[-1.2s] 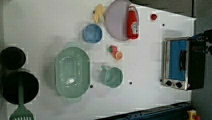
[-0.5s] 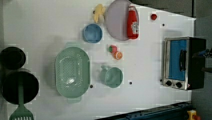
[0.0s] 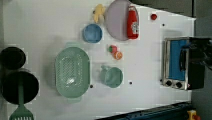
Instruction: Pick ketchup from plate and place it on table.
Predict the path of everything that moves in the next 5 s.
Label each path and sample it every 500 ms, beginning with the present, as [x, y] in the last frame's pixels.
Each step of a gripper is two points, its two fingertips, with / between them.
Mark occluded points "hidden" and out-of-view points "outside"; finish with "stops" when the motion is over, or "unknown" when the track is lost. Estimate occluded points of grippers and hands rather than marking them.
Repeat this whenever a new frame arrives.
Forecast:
red plush ketchup bottle: [133, 23] [133, 23] [133, 23] [133, 23] [132, 23] [131, 20] [130, 18] [135, 19] [162, 23] [187, 31] [166, 45]
black two-finger gripper: [182, 47]/[190, 60] [160, 42]/[171, 52] [147, 38]/[158, 45] [138, 33]/[149, 38] [131, 30]/[141, 34] [126, 27]/[136, 30] [125, 25]/[134, 28] [130, 26]/[138, 28] [157, 30]/[164, 32] [179, 37]/[186, 39] [159, 51]/[166, 52]

